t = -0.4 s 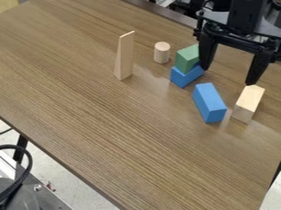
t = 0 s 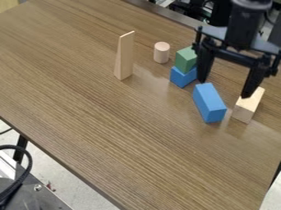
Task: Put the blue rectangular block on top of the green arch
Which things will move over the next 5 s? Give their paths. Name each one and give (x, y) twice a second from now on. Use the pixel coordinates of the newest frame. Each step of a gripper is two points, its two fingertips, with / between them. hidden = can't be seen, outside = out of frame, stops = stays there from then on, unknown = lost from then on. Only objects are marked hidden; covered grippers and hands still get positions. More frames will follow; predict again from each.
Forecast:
blue rectangular block: (209, 103) (209, 103) (209, 103) (209, 102) (206, 101) (199, 84) (194, 64) (189, 43) (191, 35) (194, 34) (193, 36)
black robot gripper: (201, 82)/(245, 97) (198, 86)/(239, 98) (195, 90)/(234, 99) (192, 97)/(227, 104) (195, 100)/(218, 106) (187, 82)/(210, 90) (185, 62)/(204, 71) (182, 42)/(198, 51) (184, 33)/(199, 42) stops

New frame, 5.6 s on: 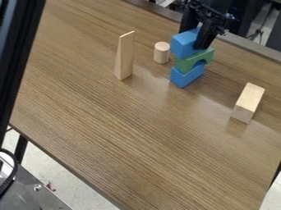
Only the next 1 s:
black robot gripper: (181, 39)/(197, 49) (176, 38)/(199, 52) (177, 30)/(200, 46)

